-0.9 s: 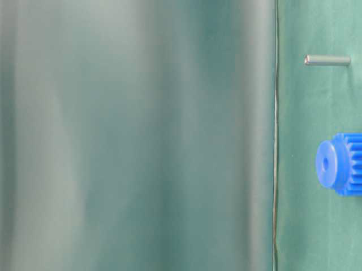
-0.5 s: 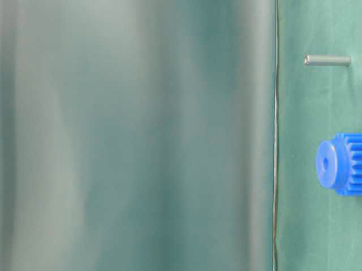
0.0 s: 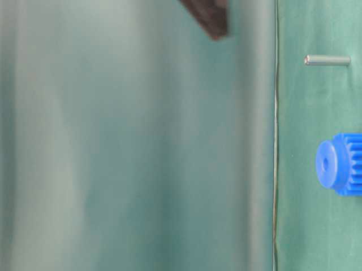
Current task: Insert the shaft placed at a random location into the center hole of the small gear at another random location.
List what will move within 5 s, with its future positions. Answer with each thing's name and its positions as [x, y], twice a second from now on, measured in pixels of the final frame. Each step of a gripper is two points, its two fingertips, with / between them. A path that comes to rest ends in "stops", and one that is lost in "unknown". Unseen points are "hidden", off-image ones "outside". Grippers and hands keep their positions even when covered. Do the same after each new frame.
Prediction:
silver metal shaft: [328, 60] [328, 60] [327, 60] [313, 64] [274, 63] [272, 107] [275, 141] [286, 161] [302, 162] [290, 164] [297, 163]
black robot gripper: [222, 37]/[216, 38] [309, 68]/[291, 63] [312, 67]/[306, 64] [298, 71]/[293, 68] [260, 70]/[256, 67] [256, 113]/[253, 110] [259, 148]/[255, 144] [269, 169]/[266, 165] [286, 171]/[282, 167] [272, 171]/[269, 167] [279, 171]/[276, 167]

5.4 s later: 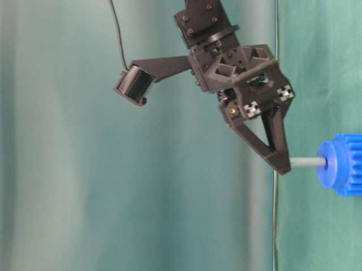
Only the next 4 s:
silver metal shaft: [303, 162] [316, 162] [330, 163] [337, 163] [340, 163] stops
black robot gripper: [285, 171]/[282, 167] [299, 171]/[295, 167] [312, 170]/[309, 166] [319, 171]/[316, 167] [323, 174]/[313, 166] [309, 164]/[289, 151] [268, 132]/[252, 122] [227, 100]/[214, 92] [204, 82]/[192, 75]

